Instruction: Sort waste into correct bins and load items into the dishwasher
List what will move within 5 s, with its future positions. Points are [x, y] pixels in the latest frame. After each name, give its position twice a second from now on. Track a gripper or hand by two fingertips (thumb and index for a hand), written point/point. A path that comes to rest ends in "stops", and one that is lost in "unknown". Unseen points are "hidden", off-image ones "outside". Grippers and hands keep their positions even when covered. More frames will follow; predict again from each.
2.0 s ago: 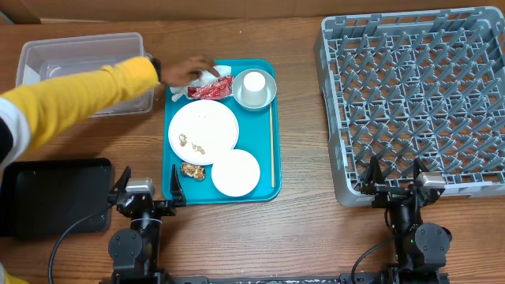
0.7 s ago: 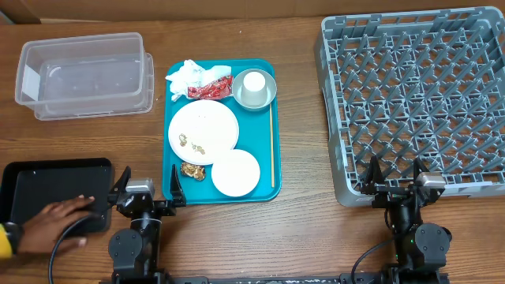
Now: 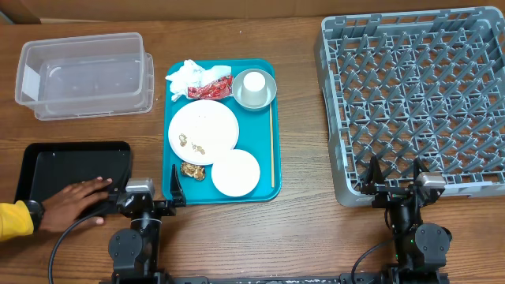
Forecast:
human hand: [102, 221]/[107, 195] [103, 222]/[107, 196] [66, 151]/[68, 155] [30, 80]/[30, 113] [29, 68]/[32, 56] outside outside outside outside outside outside

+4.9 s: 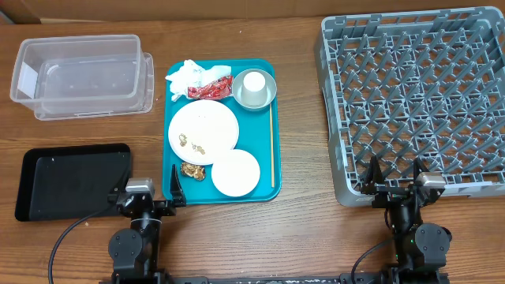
robot's left gripper: [130, 168]/[172, 165] [130, 168]/[172, 165] [130, 168]/[172, 165] [158, 167]/[189, 166] [185, 180]/[201, 176] [154, 174]/[187, 157] [161, 186]/[196, 165] [168, 181]/[202, 167] [172, 176]/[206, 162] [172, 179]/[201, 167] [179, 178]/[207, 169]

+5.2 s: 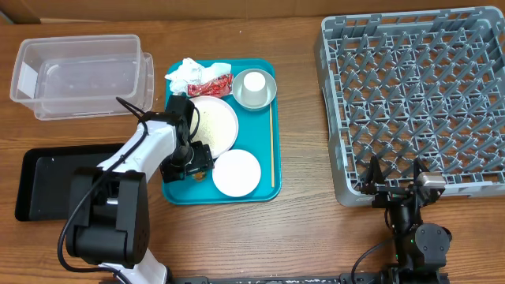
brown food scrap: [193, 172] [191, 170] [187, 169] [182, 167] [181, 169] [180, 171] [172, 173] [141, 179] [110, 184] [98, 185] [99, 184]
robot's left gripper: [179, 177]/[207, 168] [187, 173]/[201, 169] [182, 178]/[196, 173] [169, 170]/[193, 161] [172, 175]/[192, 167] [173, 168]/[188, 163] [173, 175]/[185, 171] [144, 140]/[155, 134] [72, 171]/[81, 157] [81, 169]/[91, 149] [159, 110]/[180, 100]

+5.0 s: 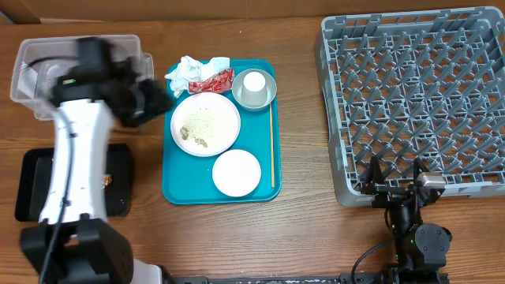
large white plate: [205, 125] [205, 125] [205, 125] [203, 127] [201, 130] [197, 130] [186, 118] [138, 117] [121, 131] [103, 146] [91, 154]
rice and crumbs: [200, 128] [200, 128] [200, 128] [197, 130] [195, 132] [191, 132] [179, 121] [132, 120] [114, 136] [96, 153] [86, 166]
robot's left gripper: [159, 110]/[180, 100] [232, 119]/[256, 118] [230, 126]/[248, 126] [230, 132]/[246, 132] [234, 133]/[238, 133] [233, 126]/[233, 126] [222, 114]/[222, 114] [173, 104]/[173, 104] [120, 115]/[120, 115] [107, 118]/[107, 118] [103, 118]/[104, 117]

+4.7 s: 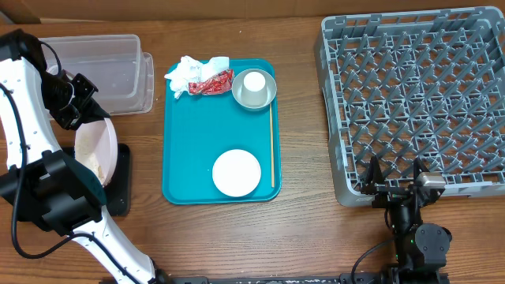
large white plate: [96, 151] [88, 156] [97, 155] [86, 152] [84, 155] [87, 150] [71, 150] [125, 135] [174, 129] [200, 131] [201, 131]
rice and crumbs: [89, 159] [84, 170] [79, 177] stops
robot's left gripper: [109, 116]/[109, 116] [92, 119]/[92, 119] [92, 120]/[92, 120] [71, 122]/[71, 121] [67, 128]/[67, 127] [66, 125]/[66, 124] [52, 126]/[52, 126] [128, 110]/[128, 110] [218, 103]/[218, 103] [235, 123]/[235, 123] [218, 128]/[251, 124]

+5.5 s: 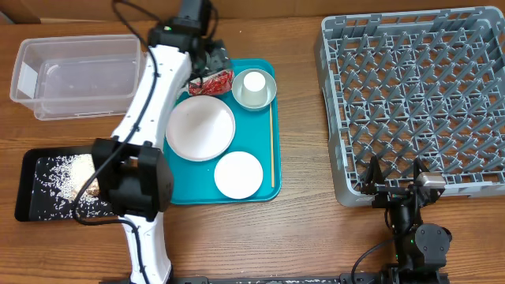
red wrapper: [211, 83] [211, 83] [211, 84] [211, 86] [212, 90] [205, 71] [127, 41] [86, 65] [92, 88] stops
robot's left gripper: [187, 77]/[219, 61] [212, 90]/[233, 65] [213, 92]/[232, 66] [214, 89]/[229, 66] [223, 87]/[224, 86] [223, 64]/[223, 64] [141, 42]/[141, 41] [75, 58]/[90, 21] [146, 42]/[165, 10] [186, 46]/[217, 28] [188, 76]/[214, 68]

